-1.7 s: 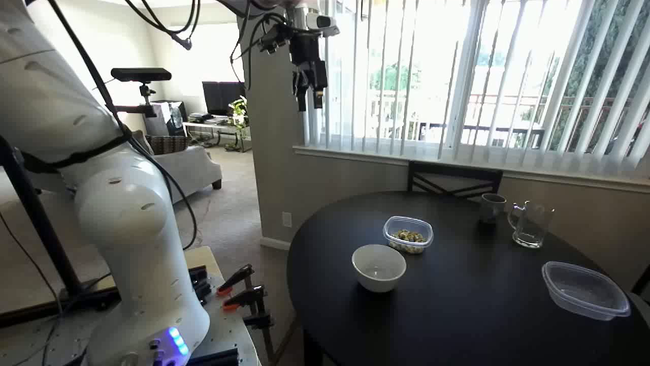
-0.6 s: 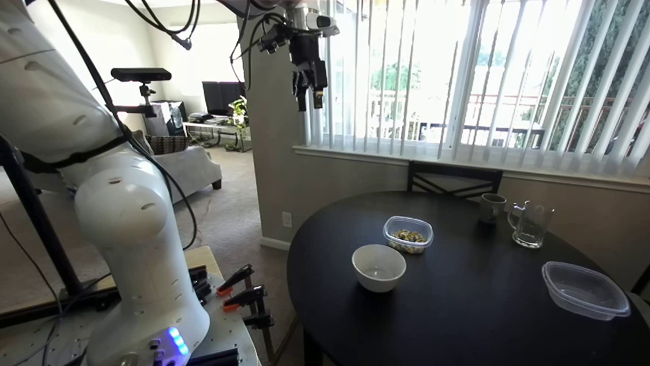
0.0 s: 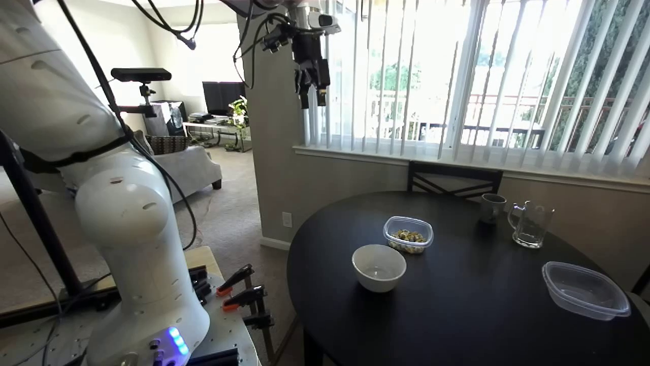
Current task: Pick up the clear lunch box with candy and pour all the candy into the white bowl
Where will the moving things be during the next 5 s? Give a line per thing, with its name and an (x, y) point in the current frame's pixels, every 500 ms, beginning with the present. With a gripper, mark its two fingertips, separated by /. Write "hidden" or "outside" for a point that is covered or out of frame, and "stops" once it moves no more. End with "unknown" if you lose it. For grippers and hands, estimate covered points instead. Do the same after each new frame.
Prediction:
gripper: (322, 106)/(307, 109) (365, 143)/(350, 140) (382, 193)/(370, 186) (396, 205)/(391, 197) (398, 203)/(394, 194) (401, 215)/(399, 205) (415, 236)/(412, 225) (416, 241)/(413, 230) (413, 250)/(411, 238) (415, 256)/(413, 246) (414, 253)/(413, 249)

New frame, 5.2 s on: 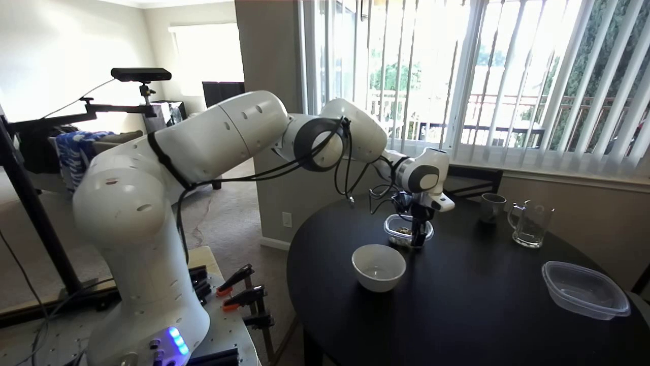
clear plastic lunch box: (408, 231) (401, 230) (391, 231) (379, 229) (372, 220) (378, 206) (388, 206) (389, 206) (392, 208) (396, 211) (401, 217)
pile of gold-wrapped candy: (408, 237) (401, 237) (391, 238) (379, 236) (372, 227) (379, 214) (389, 215) (390, 215) (393, 216) (397, 218) (403, 224)
gripper: (414, 249)/(414, 247) (408, 245)/(408, 245) (400, 245)/(399, 244) (389, 241)/(389, 241) (380, 233)/(379, 233) (388, 214)/(388, 214) (395, 219)/(395, 219) (395, 219)/(395, 219) (395, 219)/(395, 219) (397, 221)/(397, 220) (405, 228)/(406, 228)

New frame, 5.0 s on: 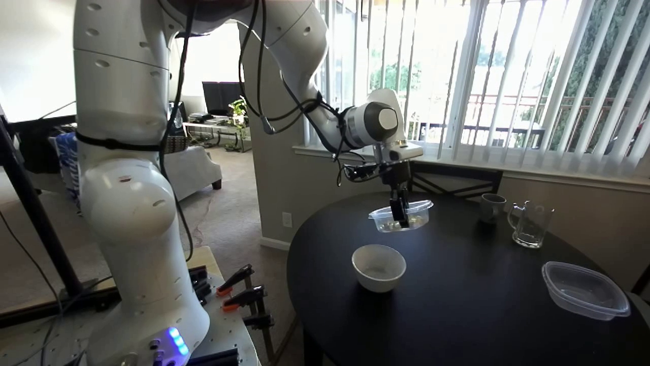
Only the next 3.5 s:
clear plastic lunch box: (401, 217) (408, 232) (392, 235) (373, 225) (370, 223) (375, 217) (381, 211) (384, 207)
pile of gold-wrapped candy: (403, 224) (410, 241) (393, 253) (375, 248) (373, 248) (375, 256) (377, 265) (378, 270)
gripper: (405, 228)/(406, 228) (411, 241)/(412, 241) (392, 238)/(393, 238) (365, 217)/(366, 218) (361, 214)/(362, 215) (365, 206)/(366, 207) (370, 195)/(372, 196) (369, 196)/(370, 196)

